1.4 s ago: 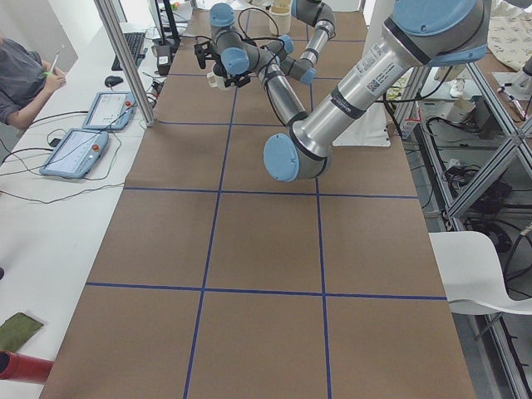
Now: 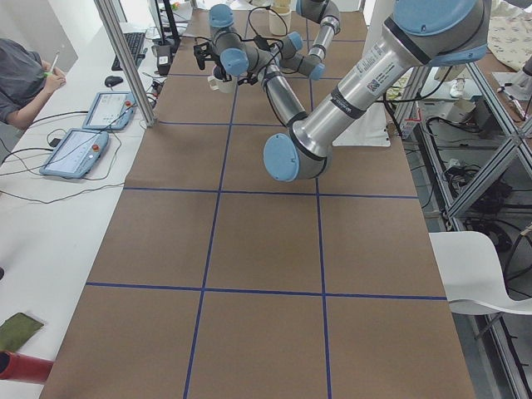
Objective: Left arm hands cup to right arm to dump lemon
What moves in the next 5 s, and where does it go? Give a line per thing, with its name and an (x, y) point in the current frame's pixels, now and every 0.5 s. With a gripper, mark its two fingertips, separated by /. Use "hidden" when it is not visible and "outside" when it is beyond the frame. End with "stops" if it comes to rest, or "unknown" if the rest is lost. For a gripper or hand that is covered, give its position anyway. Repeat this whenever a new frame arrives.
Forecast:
white mug: (224, 82) (221, 83) (218, 89) (217, 109) (216, 128) (219, 153) (230, 185) (234, 200) (237, 208) (239, 214) (239, 214)
robot's left gripper: (226, 82)/(226, 81) (225, 81)/(225, 81) (220, 85)/(220, 84) (213, 94)/(213, 94) (214, 121)/(214, 121) (218, 155)/(218, 155) (227, 187)/(227, 187) (235, 207)/(235, 206) (235, 213)/(236, 208) (218, 226)/(225, 205) (203, 258)/(215, 233)
robot's right gripper: (234, 80)/(225, 64) (243, 84)/(234, 69) (248, 74)/(239, 60) (234, 67)/(227, 55) (215, 59)/(211, 47) (210, 51)/(208, 40) (214, 33)/(212, 24) (218, 12)/(215, 4) (222, 6)/outside (227, 5)/outside (244, 11)/(244, 3)

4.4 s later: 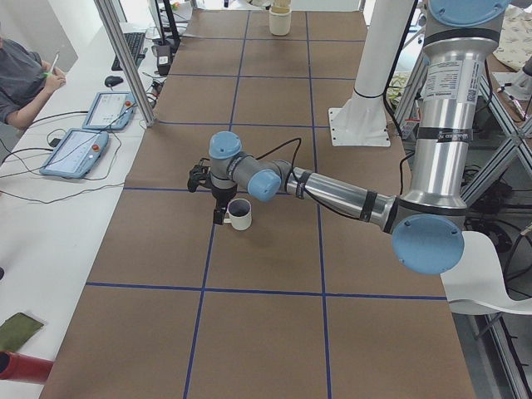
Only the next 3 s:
robot's left gripper: (220, 223)/(227, 203) (203, 254)/(215, 229) (218, 299)/(228, 270) (230, 309)/(239, 278) (228, 303)/(235, 272) (230, 306)/(236, 275) (236, 304)/(241, 273)
robot's right gripper: (226, 4)/outside (242, 10)/(242, 2) (254, 12)/(254, 4) (263, 11)/(263, 3) stops

